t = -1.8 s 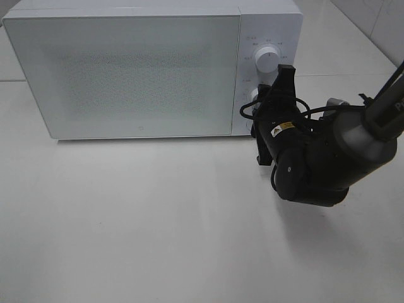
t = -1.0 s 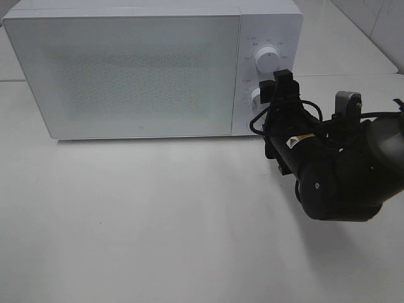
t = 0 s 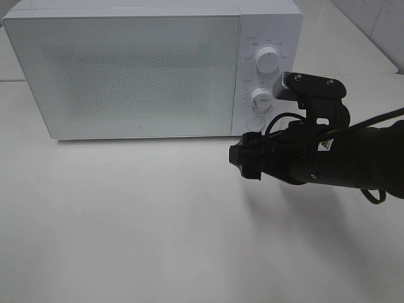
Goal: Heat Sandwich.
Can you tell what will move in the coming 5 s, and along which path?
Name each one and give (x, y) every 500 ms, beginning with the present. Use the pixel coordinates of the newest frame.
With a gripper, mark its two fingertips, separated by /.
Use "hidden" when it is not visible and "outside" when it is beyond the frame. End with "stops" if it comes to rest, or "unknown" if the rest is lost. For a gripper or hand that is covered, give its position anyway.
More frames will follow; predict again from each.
black robot gripper: (234, 155)/(251, 139) (257, 172)/(271, 161) (279, 188)/(291, 183) outside outside outside outside outside outside outside outside

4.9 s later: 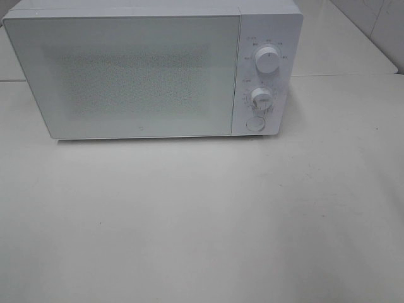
black robot gripper: outside outside (355, 93)/(360, 85) (313, 114)/(318, 108) (275, 133)/(281, 128) (259, 137)/(265, 135) (263, 127)/(269, 128) (272, 122)/(275, 128) (282, 131)/(282, 136) (271, 132)/(272, 137) (262, 132)/(263, 137)

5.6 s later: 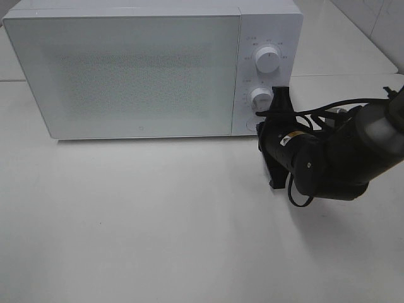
white microwave door: (129, 76) (129, 76) (129, 76) (129, 76) (111, 113) (84, 132) (74, 139) stops
black robot gripper: (259, 126)/(259, 131) (256, 122)/(257, 127) (254, 122)/(254, 126) (252, 121)/(252, 126) (251, 121)/(252, 126) (251, 120)/(252, 125) (257, 123)/(258, 128) (254, 129)/(256, 133) (250, 135)/(254, 138) (251, 139)/(258, 142) (253, 142)/(263, 145)

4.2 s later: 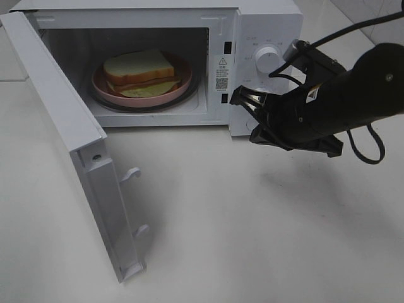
black robot gripper: (251, 137)/(254, 140) (252, 140)/(260, 143) (253, 143)/(265, 146) (261, 148)/(264, 143) (266, 157)/(269, 140) (259, 164)/(273, 136) (236, 154)/(249, 124) (201, 137)/(212, 110) (178, 127)/(188, 100) (162, 116)/(172, 91) (157, 111)/(164, 87)

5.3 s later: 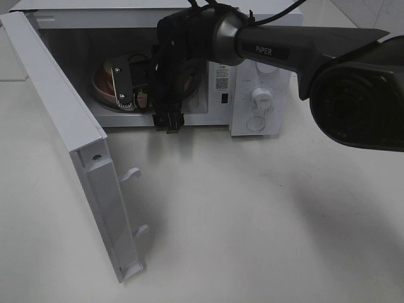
pink plate with sandwich: (142, 79) (144, 79) (153, 76) (155, 81) (152, 85) (149, 88) (148, 88) (156, 96) (179, 92) (208, 97) (252, 115)
black robot gripper: (157, 112)/(161, 89) (157, 106)/(158, 94) (162, 101)/(163, 93) (168, 105)/(170, 97) (174, 107)/(176, 99) (179, 109)/(181, 101) (184, 108)/(186, 100) (199, 116)/(201, 108) (229, 112)/(231, 104) (263, 120)/(266, 110) (303, 157)/(300, 151)

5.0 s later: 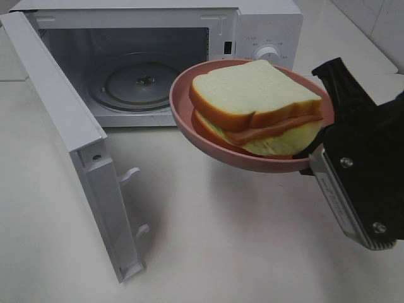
pink plate with sandwich: (252, 115) (317, 121) (383, 119) (402, 117) (403, 113) (403, 126) (403, 136) hidden hidden (403, 211) (403, 219)
black robot gripper: (303, 157)/(300, 151) (360, 183)/(353, 167) outside outside outside outside outside outside (399, 198)/(401, 190) (389, 209)/(393, 202) (379, 216)/(384, 209)

